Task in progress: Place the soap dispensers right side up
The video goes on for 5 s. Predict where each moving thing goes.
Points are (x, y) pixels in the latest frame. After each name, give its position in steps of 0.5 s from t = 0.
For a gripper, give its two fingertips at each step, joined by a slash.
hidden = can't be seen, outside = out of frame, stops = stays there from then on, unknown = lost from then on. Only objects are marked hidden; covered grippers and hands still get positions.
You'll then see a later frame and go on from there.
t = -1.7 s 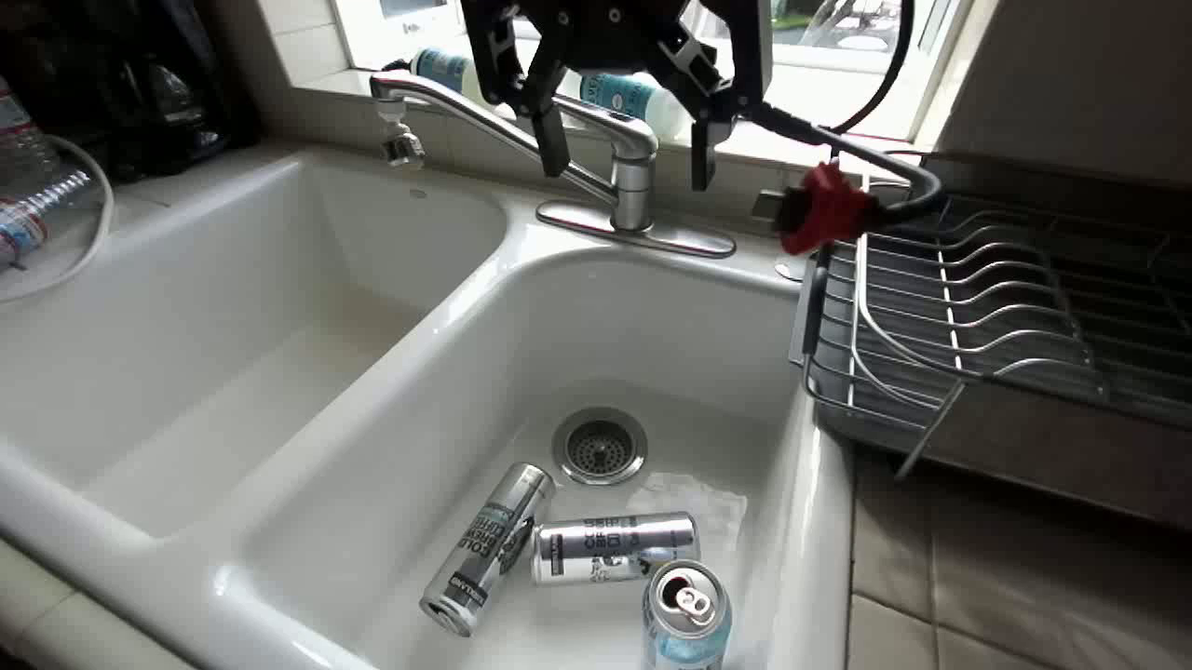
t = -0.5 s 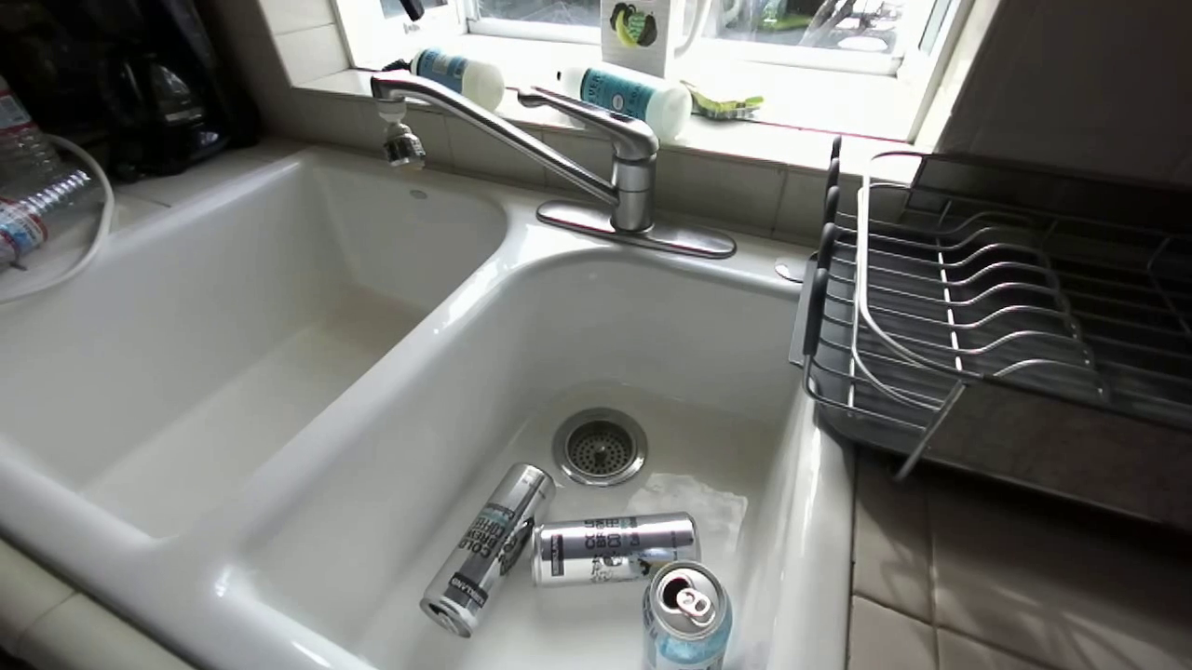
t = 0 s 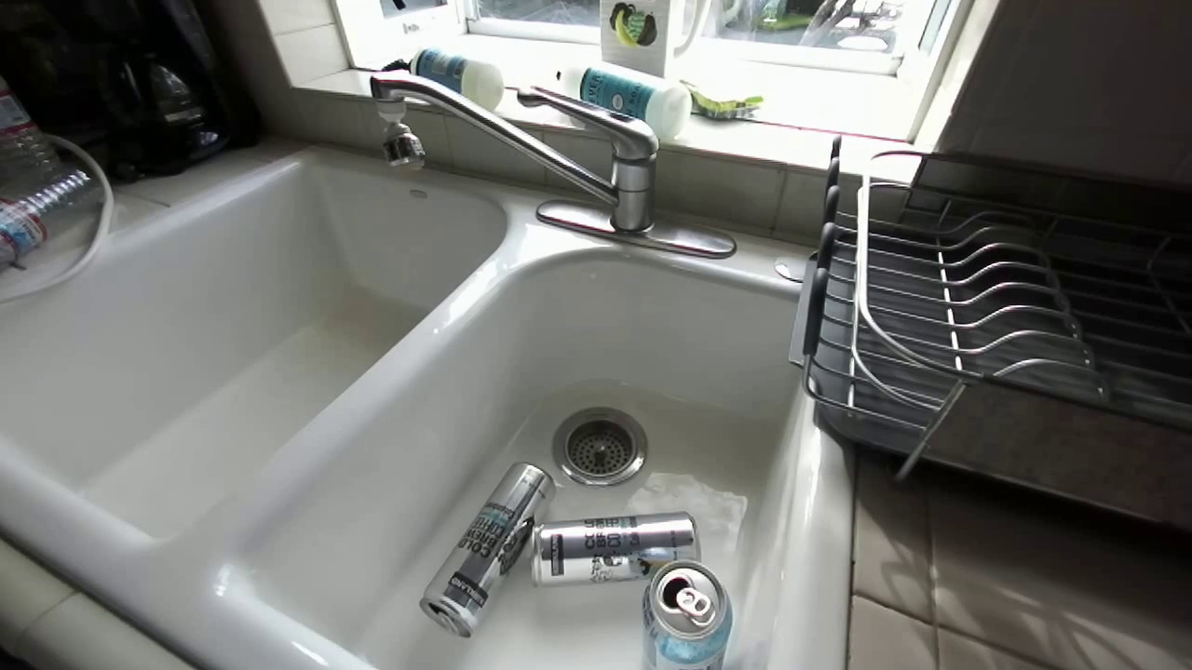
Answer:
soap dispenser with blue label: (451, 74) (451, 74) (451, 74) (451, 74) (451, 74) (451, 74) (451, 63) (447, 48) (440, 37) (436, 32) hidden
black robot gripper: (389, 15)/(438, 0) (376, 28)/(416, 0) (364, 43)/(403, 6) (356, 61)/(406, 21) (386, 69)/(438, 31) (405, 78)/(451, 46) (415, 69)/(451, 38) (413, 47)/(444, 20) (406, 29)/(441, 10) (404, 26)/(443, 13) (402, 32)/(447, 23)

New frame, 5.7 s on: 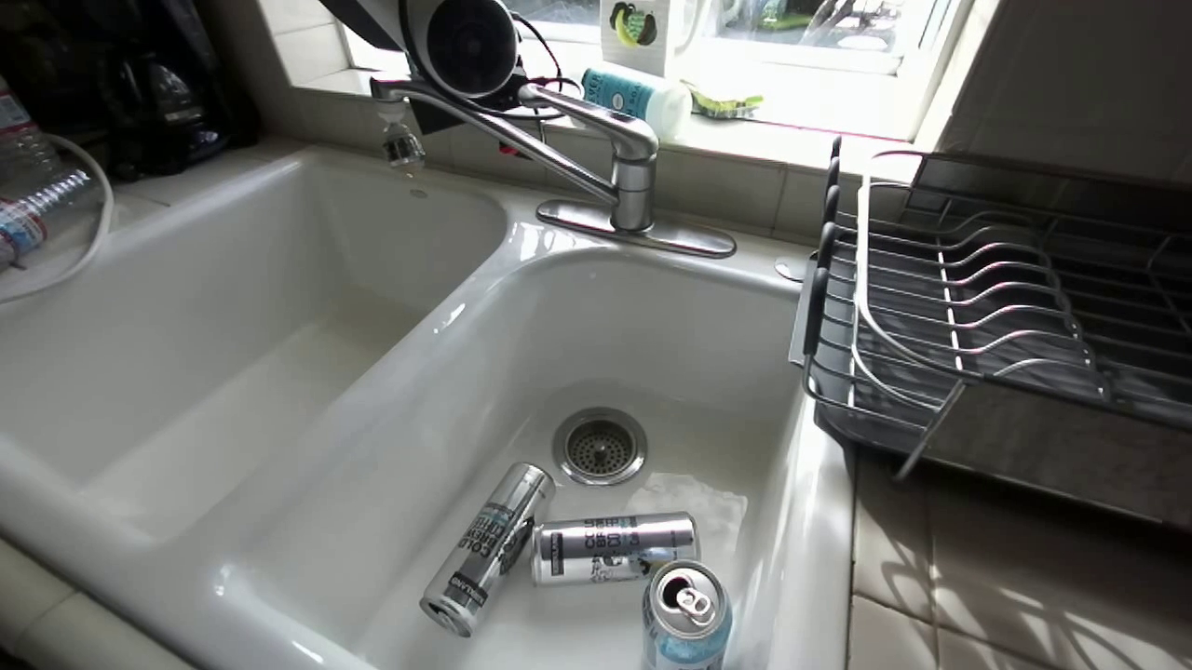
black robot gripper: (402, 37)/(451, 30) (402, 37)/(451, 30) (400, 33)/(451, 26) (396, 30)/(455, 23) (391, 28)/(463, 21) (386, 28)/(471, 21) (385, 28)/(471, 21) (385, 26)/(473, 18) (384, 24)/(474, 15) (387, 21)/(478, 9) (396, 19)/(483, 1)

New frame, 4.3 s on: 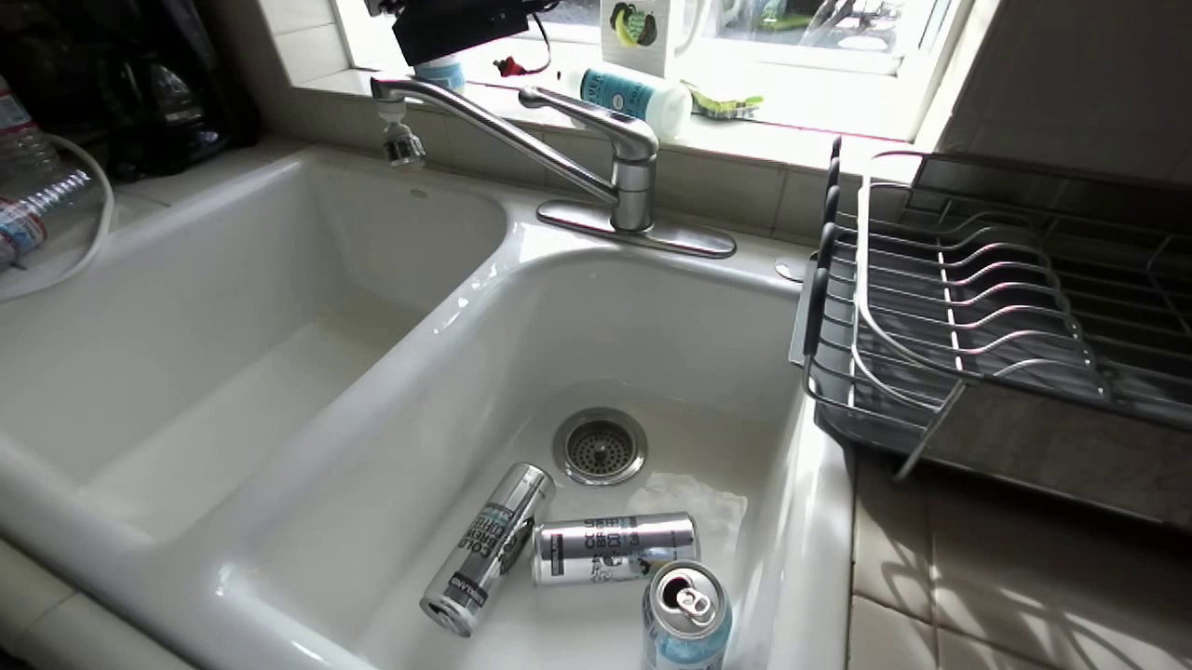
black robot gripper: (384, 22)/(475, 13) (392, 20)/(481, 5) (415, 19)/(497, 0) (460, 20)/(530, 0) (505, 20)/(562, 0) (526, 20)/(578, 0) (531, 19)/(583, 0) (534, 23)/(587, 3) (533, 43)/(587, 20) (531, 63)/(587, 36) (542, 85)/(595, 53)

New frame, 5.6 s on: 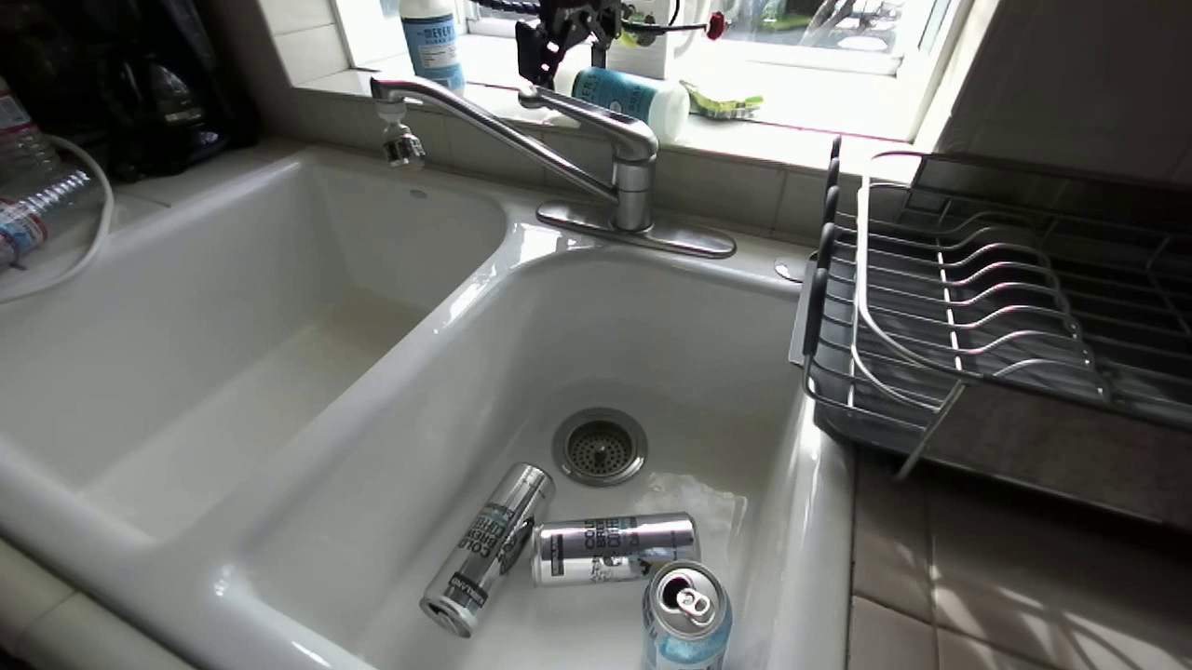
soap dispenser with teal label: (618, 97) (604, 76) (589, 56) (574, 36) (555, 30) (551, 34) (553, 36) (565, 38) (578, 40) stops
black robot gripper: (548, 99)/(598, 69) (539, 71)/(588, 45) (531, 43)/(578, 22) (523, 15)/(568, 0) (514, 0)/(563, 0) (516, 0)/(565, 0) (523, 0)/(572, 0) (537, 0)/(587, 0) (551, 0)/(601, 0) (555, 1)/(608, 1) (553, 1)/(621, 1)

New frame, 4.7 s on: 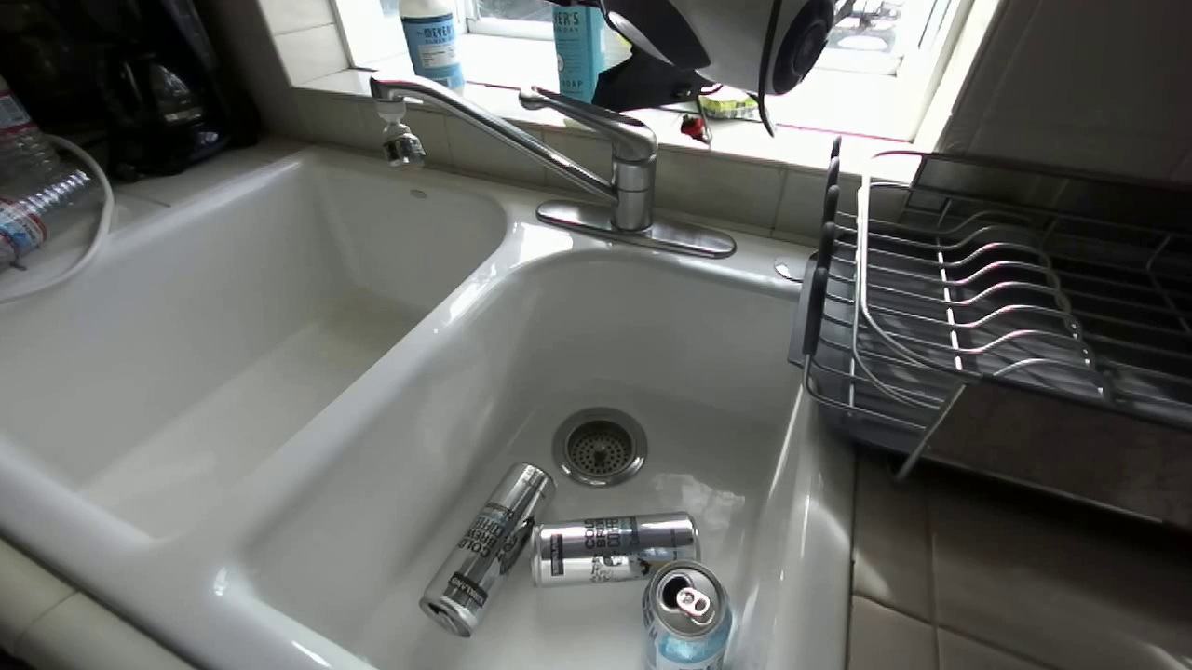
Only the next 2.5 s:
black robot gripper: (553, 2)/(609, 2) (553, 0)/(627, 0) (561, 0)/(642, 0) (568, 0)/(656, 0) outside outside

